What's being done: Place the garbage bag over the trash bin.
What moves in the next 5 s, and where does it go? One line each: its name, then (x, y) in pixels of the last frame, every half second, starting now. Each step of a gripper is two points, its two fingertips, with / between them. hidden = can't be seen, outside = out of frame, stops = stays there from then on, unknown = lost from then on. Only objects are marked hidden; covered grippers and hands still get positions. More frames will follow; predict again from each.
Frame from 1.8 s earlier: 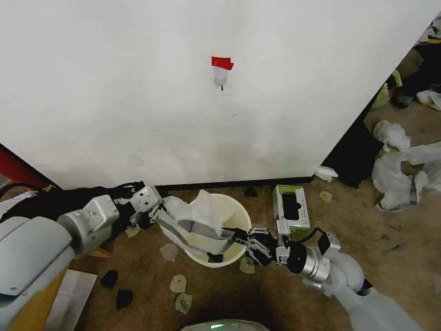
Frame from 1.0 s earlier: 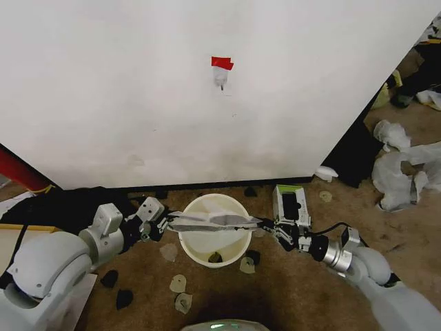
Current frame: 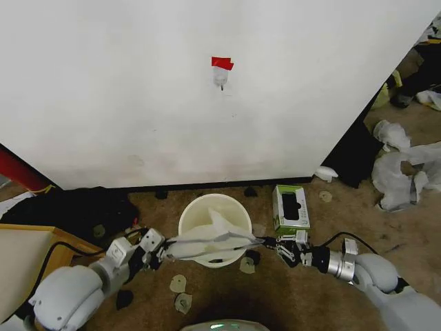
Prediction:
translucent white garbage bag: (213, 242) (216, 248) (215, 252) (214, 250) (215, 248) (217, 248) stops
robot's left gripper: (172, 234)/(172, 234) (172, 251)/(172, 252) (171, 254)/(171, 254) (170, 253)/(170, 253) (168, 251)/(168, 252) (167, 241)/(175, 249) (163, 234)/(181, 250) (169, 236)/(188, 260) (178, 230)/(196, 254) (191, 218)/(212, 243) (176, 191)/(202, 208)
robot's right gripper: (260, 235)/(260, 236) (267, 248)/(267, 249) (262, 256)/(262, 256) (261, 256)/(261, 256) (263, 242)/(263, 243) (257, 239)/(257, 240) (257, 234)/(251, 242) (277, 234)/(271, 259) (273, 229)/(270, 261) (276, 209)/(265, 233) (277, 195)/(261, 216)

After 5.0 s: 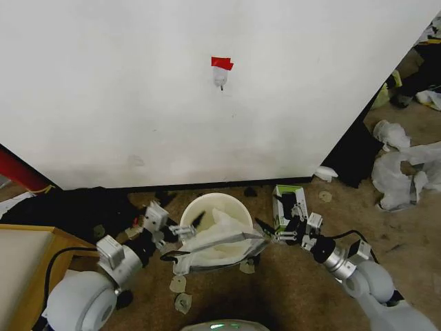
round cream trash bin: (216, 229) (216, 229) (216, 229) (216, 229) (216, 229) (216, 229) (216, 229) (216, 229) (216, 229) (214, 227) (205, 223)
robot's left gripper: (176, 191)/(202, 208) (159, 184)/(188, 196) (158, 184)/(186, 196) (164, 183)/(191, 196) (174, 187)/(198, 203) (172, 199)/(193, 214) (169, 190)/(190, 202) (176, 195)/(196, 206) (188, 201)/(202, 208) (187, 205)/(191, 207) (180, 207)/(181, 207)
robot's right gripper: (277, 195)/(261, 216) (280, 189)/(263, 209) (278, 192)/(261, 211) (282, 190)/(265, 208) (279, 188)/(261, 207) (284, 177)/(263, 199) (287, 178)/(265, 199) (285, 178)/(263, 199) (283, 179)/(261, 200) (281, 181)/(260, 203) (279, 184)/(257, 206)

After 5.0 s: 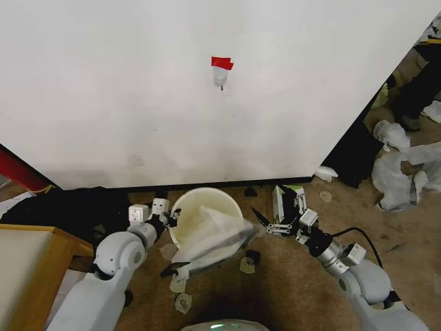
translucent white garbage bag: (213, 241) (208, 230) (203, 231) (199, 232) (201, 234) stops
round cream trash bin: (205, 223) (196, 223) (189, 227) (184, 231) (187, 233) stops
robot's left gripper: (180, 207)/(181, 207) (164, 220)/(166, 220) (150, 232)/(151, 231) (158, 246)/(159, 245) (158, 250)/(163, 246) (133, 227)/(155, 217) (206, 207)/(234, 220) (206, 215)/(230, 231) (202, 223)/(214, 231) (202, 225)/(202, 225) (198, 221)/(198, 221)
robot's right gripper: (279, 184)/(257, 206) (279, 182)/(258, 204) (279, 182)/(259, 204) (280, 183)/(259, 205) (280, 184)/(259, 207) (284, 178)/(262, 198) (313, 167)/(286, 179) (307, 172)/(281, 185) (298, 176)/(274, 190) (265, 194)/(245, 209) (247, 214)/(227, 224)

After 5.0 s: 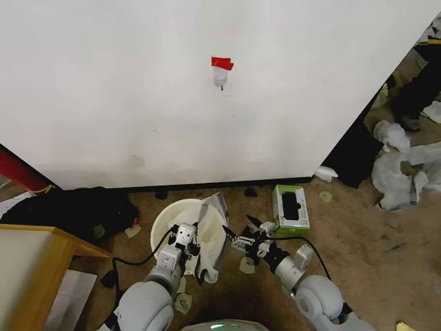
translucent white garbage bag: (203, 234) (203, 234) (203, 234) (204, 234) (204, 234) (205, 234) (205, 234) (205, 234) (205, 234) (210, 231) (215, 228)
round cream trash bin: (189, 235) (189, 235) (189, 235) (189, 235) (189, 235) (189, 235) (189, 235) (189, 235) (189, 235) (199, 237) (208, 238)
robot's left gripper: (198, 221)/(198, 221) (194, 224)/(194, 224) (196, 226)/(197, 226) (190, 219)/(190, 219) (177, 209)/(177, 209) (195, 221)/(195, 221) (203, 221)/(203, 221) (196, 223)/(196, 223) (192, 215)/(193, 215) (196, 215)/(196, 215) (202, 219)/(202, 219)
robot's right gripper: (247, 214)/(227, 224) (238, 215)/(218, 223) (236, 217)/(216, 225) (236, 216)/(216, 226) (230, 214)/(210, 222) (231, 209)/(211, 217) (237, 204)/(216, 213) (227, 216)/(207, 223) (225, 225)/(211, 228) (225, 232)/(219, 234) (236, 228)/(235, 228)

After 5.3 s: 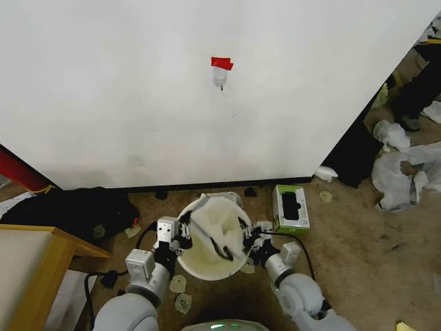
translucent white garbage bag: (218, 226) (224, 220) (226, 221) (226, 220) (227, 218) (228, 217) (230, 218) (229, 219) (226, 218) stops
round cream trash bin: (214, 239) (228, 235) (232, 239) (231, 237) (229, 230) (232, 226) (235, 227) (233, 228) (229, 228) (225, 226) (224, 220)
robot's left gripper: (189, 208)/(189, 208) (181, 205)/(181, 205) (180, 203)/(180, 203) (176, 213)/(176, 213) (193, 218)/(193, 218) (179, 209)/(185, 211) (186, 209)/(204, 228) (196, 221)/(211, 250) (201, 225)/(209, 242) (206, 237)/(207, 239) (203, 248)/(203, 248)
robot's right gripper: (243, 215)/(242, 215) (261, 208)/(261, 208) (260, 207)/(259, 207) (260, 210)/(259, 210) (258, 205)/(258, 205) (262, 203)/(262, 203) (263, 205)/(263, 205) (260, 201)/(260, 201) (254, 200)/(254, 200) stops

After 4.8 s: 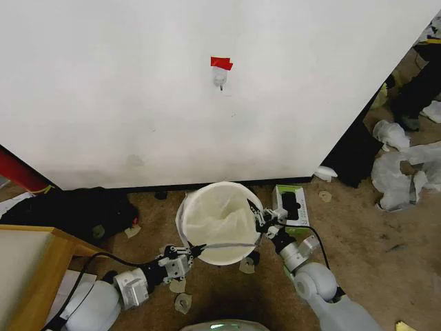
translucent white garbage bag: (220, 218) (227, 217) (225, 219) (224, 221) (222, 219) (220, 211) (221, 206) (219, 204) (215, 205) (211, 205) (209, 205)
round cream trash bin: (222, 223) (227, 215) (225, 216) (224, 218) (222, 216) (219, 208) (219, 203) (217, 202) (214, 203) (211, 203) (209, 203)
robot's left gripper: (205, 243)/(205, 243) (210, 255)/(210, 255) (220, 262)/(220, 262) (209, 262)/(209, 262) (206, 259)/(206, 259) (196, 237)/(199, 245) (207, 266)/(205, 295) (204, 221)/(221, 252) (217, 229)/(227, 250) (222, 238)/(225, 245) (225, 241)/(226, 244)
robot's right gripper: (252, 197)/(251, 197) (257, 197)/(257, 197) (248, 199)/(248, 199) (253, 196)/(253, 196) (251, 194)/(250, 194) (249, 195)/(249, 195) (252, 192)/(252, 192) (250, 191)/(250, 191) (247, 192)/(246, 192) (243, 192)/(243, 192) (242, 191)/(242, 191)

